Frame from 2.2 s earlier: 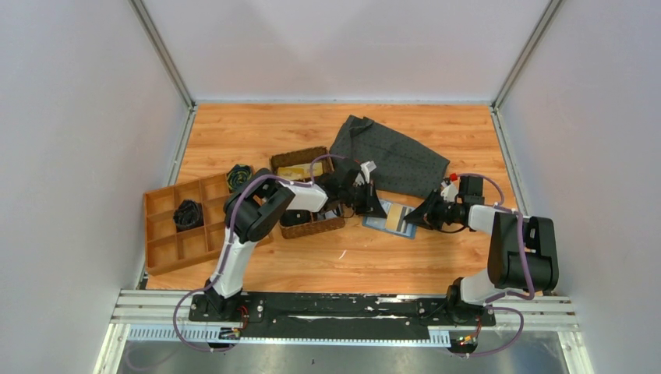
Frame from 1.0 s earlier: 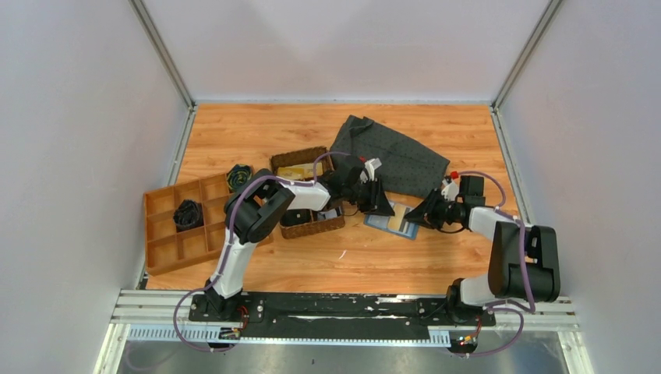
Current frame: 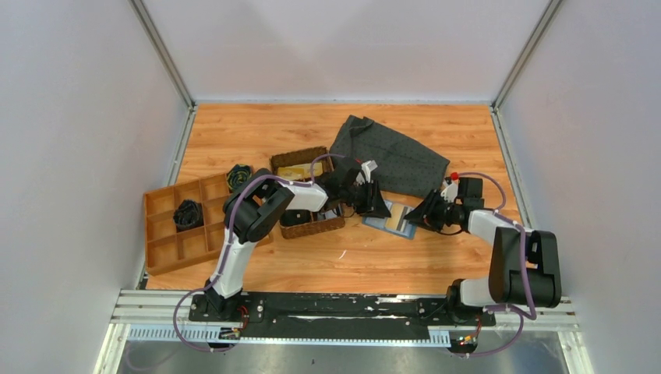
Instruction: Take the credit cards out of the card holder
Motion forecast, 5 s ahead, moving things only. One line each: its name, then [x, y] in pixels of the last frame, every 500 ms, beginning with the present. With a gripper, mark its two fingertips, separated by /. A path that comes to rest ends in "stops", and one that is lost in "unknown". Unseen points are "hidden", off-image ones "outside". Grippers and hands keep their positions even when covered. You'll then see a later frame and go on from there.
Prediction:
gold credit card: [397, 218] hidden hidden hidden hidden hidden hidden hidden hidden hidden [381, 212]
robot's left gripper: [385, 217]/[390, 216] [384, 200]/[390, 199] [381, 186]/[387, 185] [378, 210]/[385, 209] [385, 220]/[392, 219] [378, 213]/[385, 212] [380, 215]/[387, 214] [382, 216]/[389, 215] [385, 217]/[392, 217] [374, 190]/[382, 189] [370, 193]/[377, 193]
robot's right gripper: [405, 217]/[408, 221] [394, 212]/[397, 215] [376, 197]/[380, 199] [392, 215]/[397, 218] [400, 220]/[405, 223] [404, 220]/[410, 224] [402, 218]/[408, 222] [399, 217]/[404, 221] [397, 212]/[402, 216] [384, 198]/[388, 201] [388, 194]/[391, 196]

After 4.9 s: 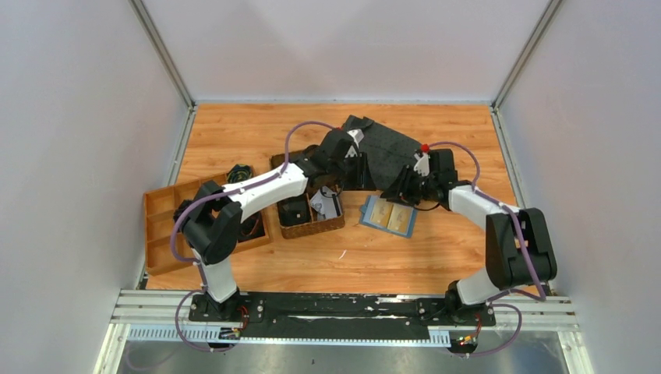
robot's left gripper: [367, 188]/[375, 188] [374, 208]/[377, 208] [376, 211]/[380, 210] [377, 211]/[380, 211] [378, 211]/[382, 211] [376, 210]/[383, 209] [370, 208]/[378, 208] [371, 209]/[378, 209] [376, 211]/[376, 211] stops
robot's right gripper: [382, 196]/[386, 199] [388, 215]/[390, 217] [388, 214]/[391, 216] [386, 214]/[389, 217] [388, 216]/[388, 216] [395, 217]/[395, 217] [393, 213]/[397, 217] [393, 213]/[395, 216] stops

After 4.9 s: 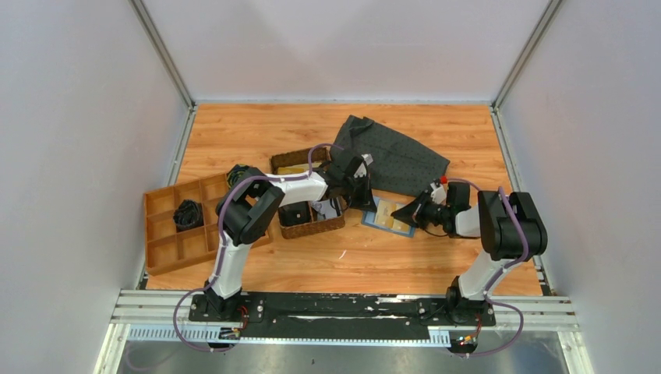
gold credit card: [384, 214] [386, 215] [389, 215] [391, 216] [397, 217] [402, 220] [403, 222] [403, 222] [403, 222] [403, 219] [406, 206]
robot's left gripper: [377, 211]/[377, 211] [377, 211]/[377, 211] [378, 211]/[378, 211] [378, 211]/[378, 211] [377, 212]/[377, 212] [374, 211]/[374, 211] [387, 221]/[387, 221] [389, 228]/[389, 228] [390, 228]/[390, 228] [386, 226]/[386, 226] [374, 194]/[374, 194]
robot's right gripper: [392, 214]/[392, 214] [392, 214]/[392, 214] [395, 215]/[395, 215] [400, 217]/[400, 217] [407, 218]/[407, 218] [410, 221]/[410, 221] [409, 223]/[409, 223] [407, 222]/[407, 222] [403, 221]/[404, 222] [408, 221]/[408, 221] [411, 206]/[411, 206]

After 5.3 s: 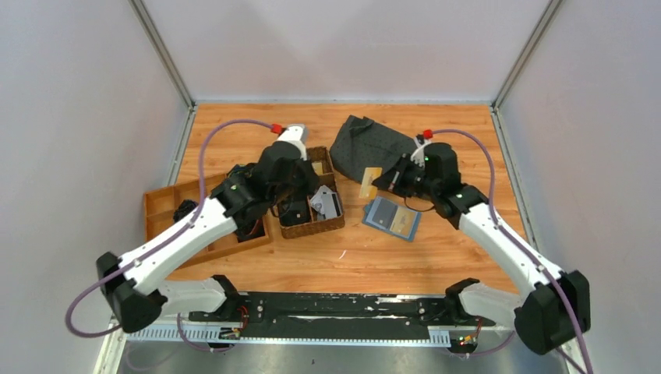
gold credit card: [370, 183] [317, 151] [302, 154] hidden hidden hidden [295, 170] stops
robot's left gripper: [317, 178]/[319, 178] [253, 181]/[257, 181] [239, 191]/[244, 190] [251, 201]/[255, 200] [248, 206]/[252, 206] [253, 207]/[258, 207] [296, 205]/[302, 205] [388, 207]/[393, 208] [398, 220]/[404, 220] [391, 223]/[398, 223] [385, 217]/[393, 218]
robot's right gripper: [373, 182]/[373, 182] [321, 143]/[321, 143] [304, 154]/[304, 154] [303, 156]/[303, 156] [299, 164]/[300, 166] [288, 165]/[291, 170] [383, 171]/[392, 176] [415, 218]/[421, 223] [408, 220]/[413, 224] [411, 220]/[414, 223] [407, 214]/[409, 215]

